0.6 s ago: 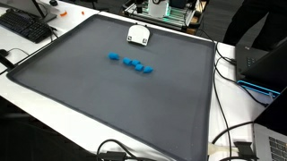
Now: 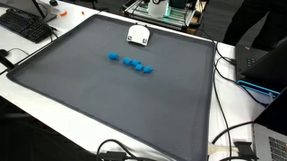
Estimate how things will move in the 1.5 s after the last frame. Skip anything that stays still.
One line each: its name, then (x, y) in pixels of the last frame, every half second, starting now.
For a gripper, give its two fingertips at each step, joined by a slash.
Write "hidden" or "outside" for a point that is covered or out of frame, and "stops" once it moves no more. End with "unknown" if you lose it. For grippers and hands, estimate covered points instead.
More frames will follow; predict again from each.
gripper: outside/(146, 2) outside/(152, 1) outside/(155, 0) unknown

